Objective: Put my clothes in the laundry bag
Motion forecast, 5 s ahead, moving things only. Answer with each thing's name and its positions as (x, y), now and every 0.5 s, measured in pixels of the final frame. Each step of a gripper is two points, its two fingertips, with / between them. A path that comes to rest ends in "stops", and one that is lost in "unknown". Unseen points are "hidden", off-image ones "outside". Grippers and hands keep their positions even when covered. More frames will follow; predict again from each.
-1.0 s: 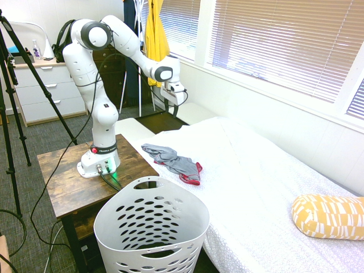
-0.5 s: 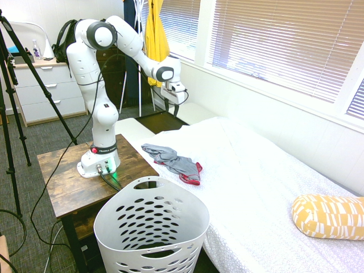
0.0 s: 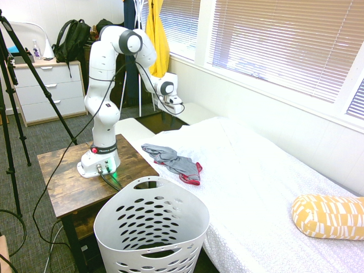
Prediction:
gray garment with red trim: (173, 163) (173, 163) (173, 163) (173, 163) (173, 163) (173, 163) (173, 163) (173, 163) (177, 159) (183, 152) (192, 140)
gripper: (172, 127)/(165, 123) (174, 140)/(167, 137) (173, 146)/(166, 144) (170, 151)/(164, 149) (168, 156)/(161, 153) (166, 157)/(160, 154) (165, 158)/(160, 155) (164, 158)/(160, 156) (164, 153)/(163, 153) (178, 133)/(178, 133) (197, 113)/(197, 113)

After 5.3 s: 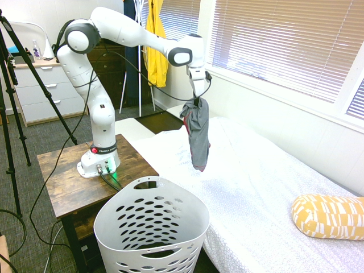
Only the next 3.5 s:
gray garment with red trim: (197, 132) (184, 130) (169, 138) (157, 173) (154, 206) (156, 227) (157, 247) (158, 250)
gripper: (196, 105)/(196, 105) (185, 97)/(185, 96) (167, 99)/(167, 98) (154, 136)/(155, 136) (155, 171)/(156, 170) (158, 181)/(162, 176) (188, 146)/(191, 138) (198, 123)/(196, 117)

